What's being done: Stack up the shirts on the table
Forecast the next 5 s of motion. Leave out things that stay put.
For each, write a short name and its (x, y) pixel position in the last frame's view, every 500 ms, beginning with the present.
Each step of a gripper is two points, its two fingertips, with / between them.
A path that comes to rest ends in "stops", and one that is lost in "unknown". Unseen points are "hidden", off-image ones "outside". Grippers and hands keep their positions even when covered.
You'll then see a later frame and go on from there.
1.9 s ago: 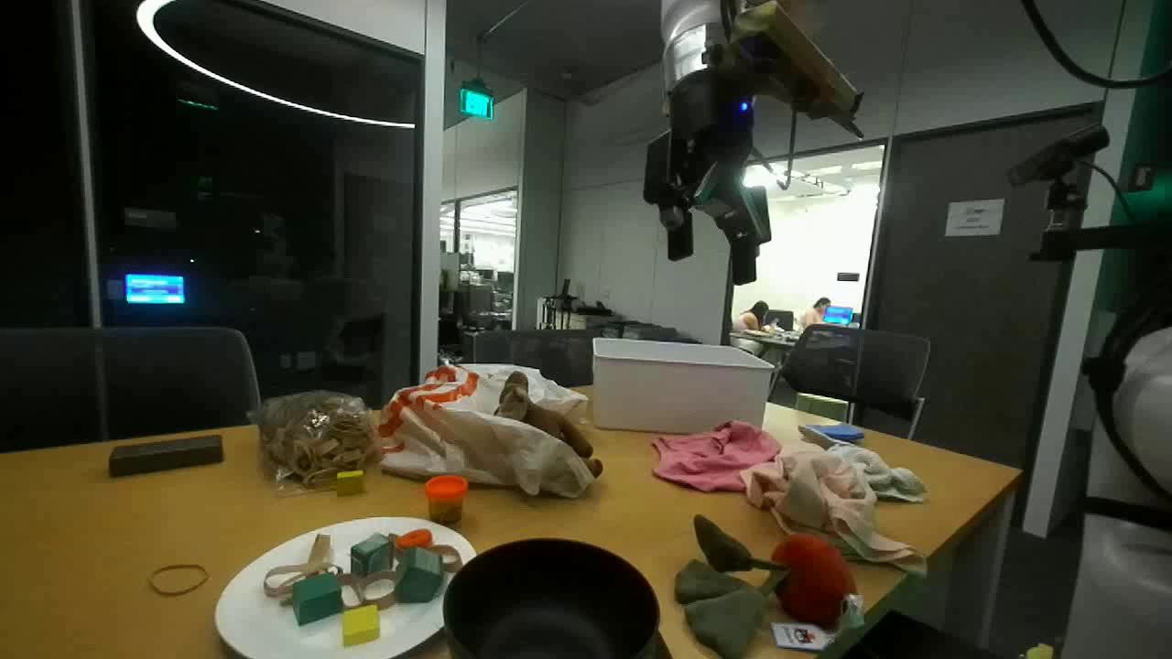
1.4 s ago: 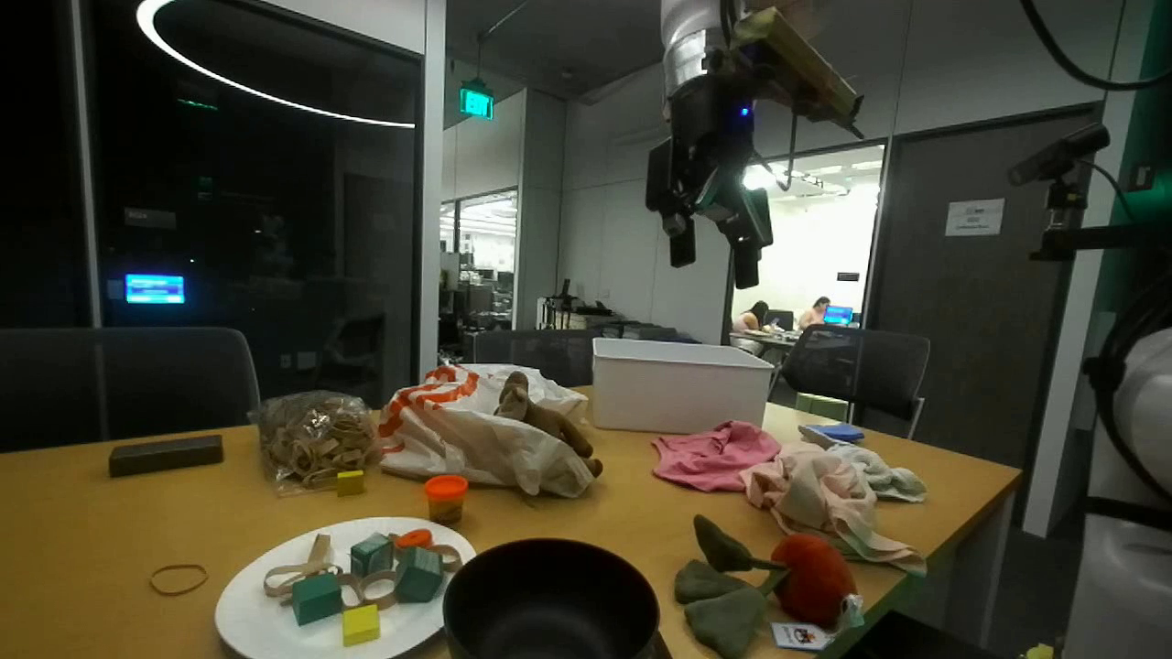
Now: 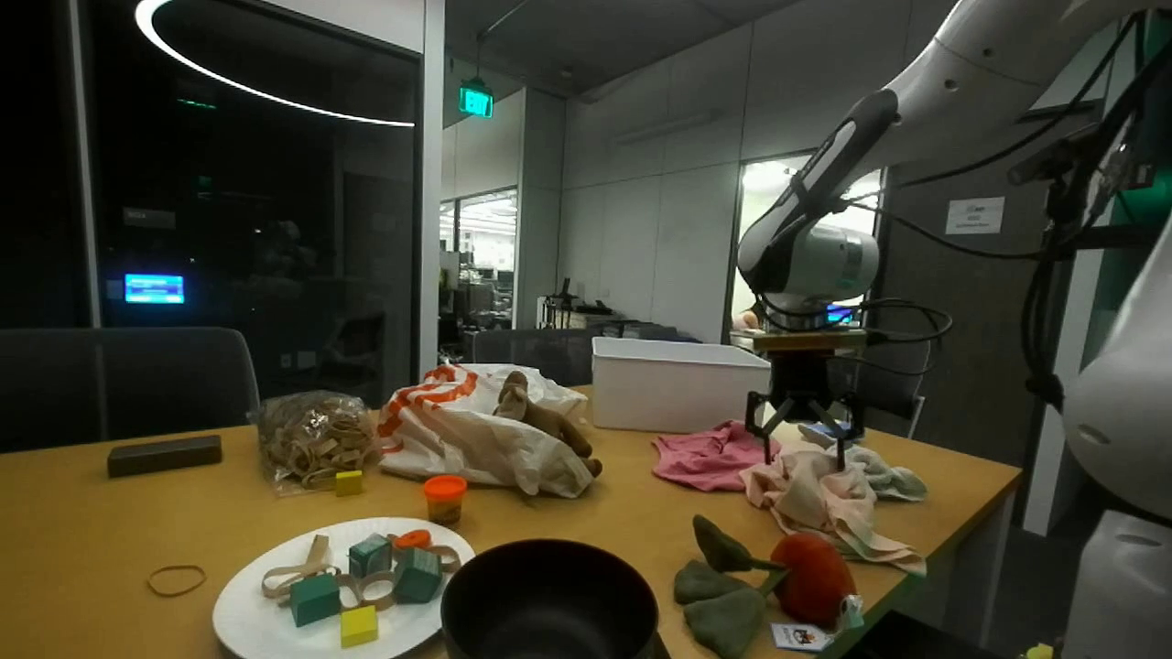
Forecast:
peach shirt: (822, 503) (822, 504) (820, 505) (813, 491) (758, 445) (729, 455) (700, 465) (694, 468) stops
gripper: (840, 468)/(774, 466) (834, 487)/(784, 486) (808, 483)/(797, 482) (810, 437)/(805, 437) (742, 373)/(738, 373) (678, 389)/(674, 389) (641, 422)/(629, 421) (650, 424)/(623, 423) (674, 391)/(626, 383) (741, 371)/(699, 360) (792, 401)/(754, 394)

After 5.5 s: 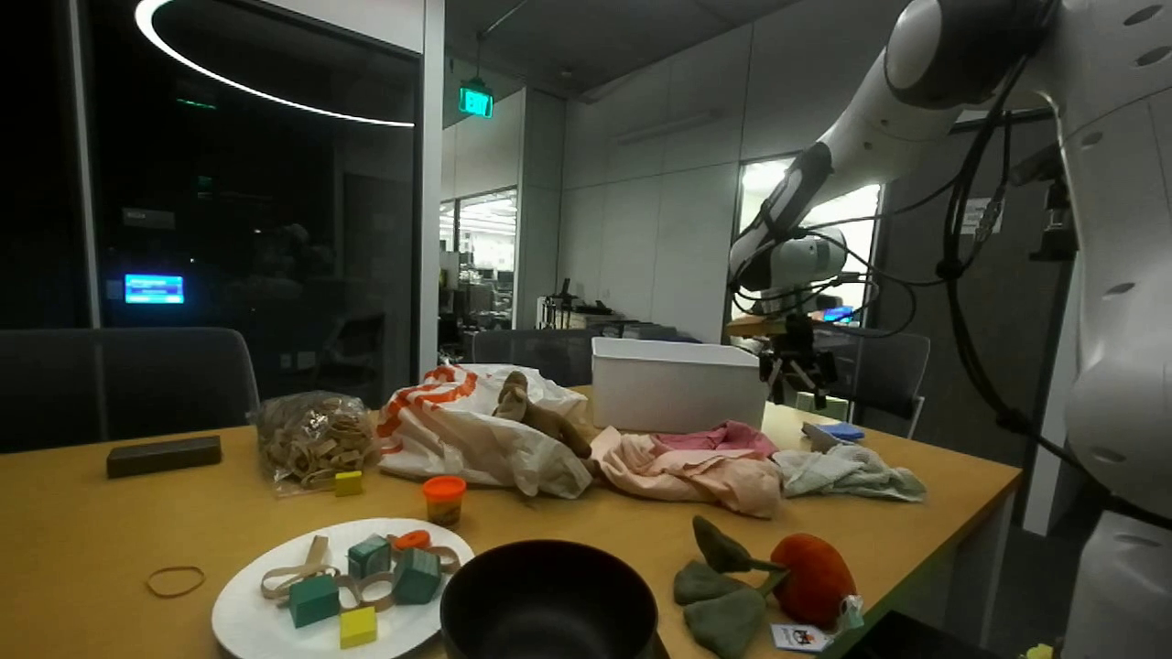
pale green shirt: (846, 472) (846, 472) (850, 474) (852, 475) (844, 469) (836, 462) (791, 428) (756, 411) (743, 432) (736, 441) (736, 440)
gripper: (821, 408)/(782, 404) (816, 409)/(777, 404) (829, 450)/(789, 449) (847, 474)/(816, 475) (837, 477)/(830, 477) (824, 450)/(821, 449) (791, 386)/(787, 385) (732, 387)/(728, 386) (712, 444)/(703, 443) (733, 431)/(695, 426) (740, 436)/(690, 428)

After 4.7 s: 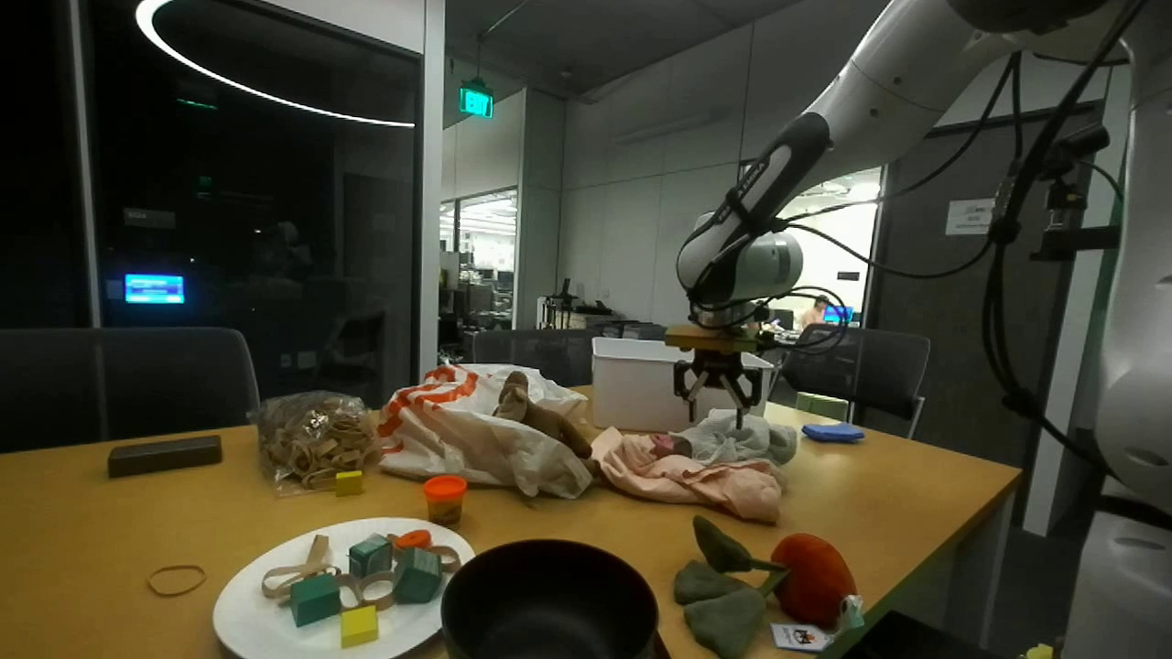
pale green shirt: (736, 439) (735, 441) (722, 438) (714, 436) (715, 423) (719, 406) (724, 405) (735, 438) (738, 476) (734, 485) (718, 473)
pink shirt: (707, 454) (706, 454) (697, 451) (691, 449) (691, 441) (692, 432) (694, 431) (691, 455) (688, 474) stops
gripper: (739, 426)/(695, 420) (725, 449)/(679, 437) (714, 467)/(679, 456) (697, 460)/(687, 456) (690, 440)/(690, 440) (693, 413)/(693, 413) (693, 412)/(693, 412) (691, 458)/(691, 458) (692, 513)/(692, 513) (703, 500)/(679, 504) (710, 456)/(663, 463)

